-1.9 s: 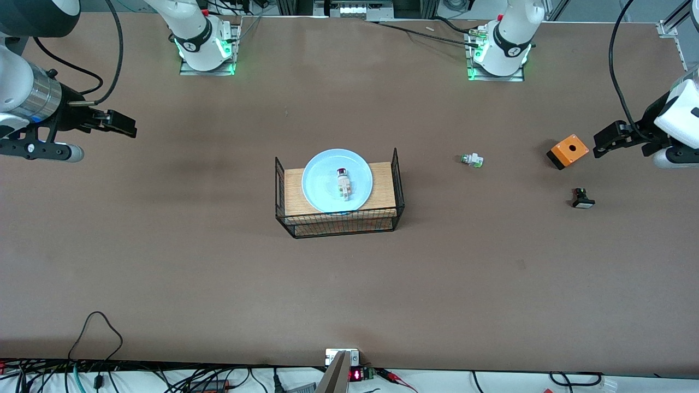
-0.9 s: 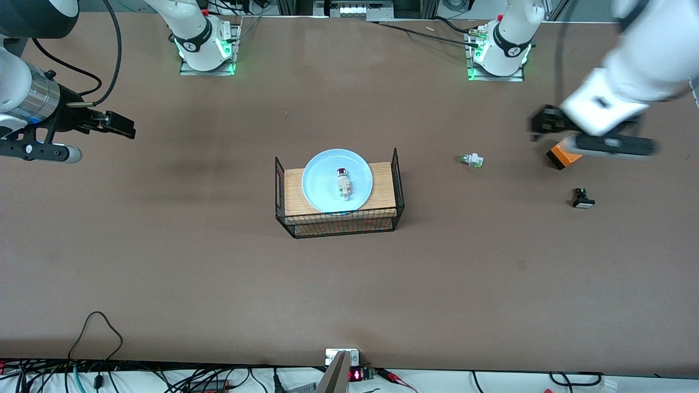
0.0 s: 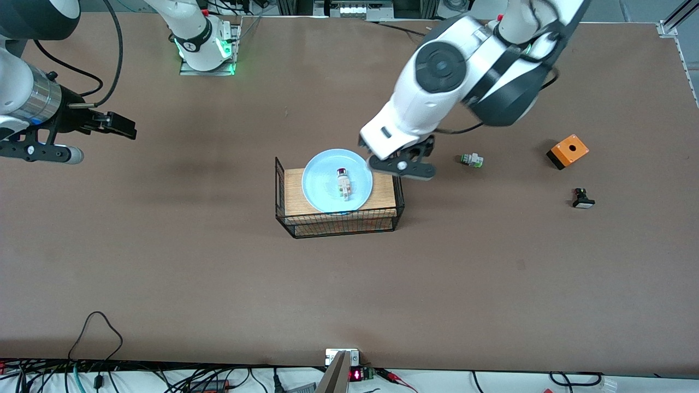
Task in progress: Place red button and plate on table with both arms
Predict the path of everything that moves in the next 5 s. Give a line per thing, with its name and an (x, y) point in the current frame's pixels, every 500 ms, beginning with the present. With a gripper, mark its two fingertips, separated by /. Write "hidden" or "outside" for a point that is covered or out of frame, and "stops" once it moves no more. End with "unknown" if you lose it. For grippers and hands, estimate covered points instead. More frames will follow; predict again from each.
red button with white-green body: (344, 183) (344, 183) hidden hidden hidden hidden hidden hidden (478, 193) (554, 193) (575, 186)
robot's left gripper: (371, 150)/(408, 156) (342, 166)/(376, 169) (331, 168)/(365, 169) (327, 177)/(360, 179) (330, 179)/(356, 181) (336, 180)/(347, 181) (338, 175)/(350, 176) (369, 161)/(383, 161) (472, 187)/(487, 186) (548, 181)/(563, 180) (579, 172)/(593, 171)
robot's right gripper: (91, 131)/(133, 135) (104, 131)/(143, 135) (140, 130)/(174, 137) (149, 140)/(183, 148) (164, 140)/(198, 146) (193, 129)/(226, 141) (212, 134)/(246, 144) (222, 147)/(254, 161) (264, 157)/(295, 171) (289, 156)/(319, 170) (292, 159)/(323, 170)

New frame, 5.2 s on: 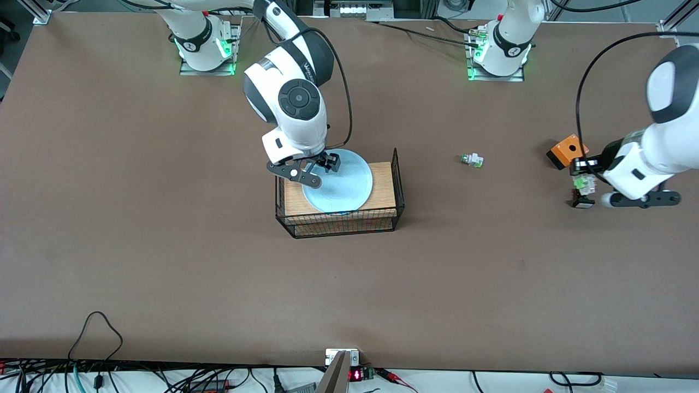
light blue plate: (337, 181) (337, 181) (337, 181) (331, 179) (333, 175) (337, 169) (333, 169) (328, 169) (326, 160) (318, 144) (288, 128)
red button with white-green body: (584, 183) (554, 187) (540, 188) (528, 188) (523, 187) stops
robot's left gripper: (572, 171)/(586, 171) (545, 179)/(556, 178) (533, 182)/(543, 182) (520, 180)/(530, 181) (514, 183)/(524, 183) (512, 181)/(538, 184) (538, 181)/(572, 185) (574, 170)/(615, 173) (590, 162)/(636, 163) (594, 156)/(640, 156) (598, 156)/(644, 156)
robot's right gripper: (295, 158)/(326, 169) (296, 161)/(324, 170) (299, 161)/(323, 170) (299, 159)/(312, 164) (303, 157)/(306, 158) (305, 156)/(307, 157) (301, 156)/(303, 157) (297, 153)/(298, 153) (296, 141)/(298, 141) (288, 127)/(289, 127) (272, 99)/(273, 100)

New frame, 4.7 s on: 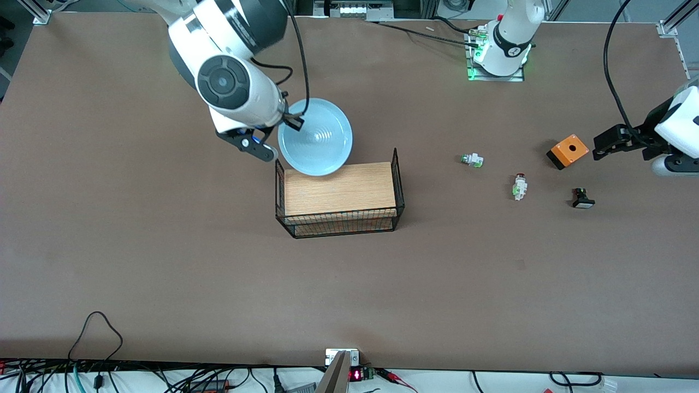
light blue plate: (316, 136) (273, 123) (222, 119) (176, 144) (161, 178) (149, 199) (154, 204) (160, 206) stops
robot's left gripper: (596, 156)/(643, 156) (600, 156)/(647, 156) (602, 157)/(649, 157) (598, 154)/(645, 155) (591, 145)/(637, 146) (592, 150)/(638, 151) (590, 149)/(636, 149) (586, 144)/(630, 144) (587, 137)/(632, 137) (592, 138)/(636, 136) (596, 130)/(642, 130)
robot's right gripper: (283, 116)/(284, 116) (255, 94)/(256, 94) (174, 111)/(175, 111) (136, 138)/(137, 138) (126, 183)/(127, 182) (117, 205)/(118, 205) (127, 210)/(128, 210) (128, 211)/(132, 210) (125, 218)/(137, 215) (92, 226)/(109, 218) (82, 236)/(111, 219)

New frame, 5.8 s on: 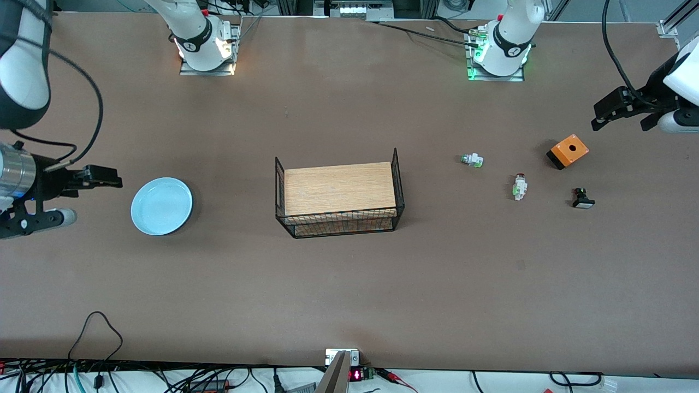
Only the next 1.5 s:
robot's right gripper: (79, 192)/(120, 183) (92, 180)/(133, 171) (88, 145)/(130, 137) (92, 137)/(133, 133)

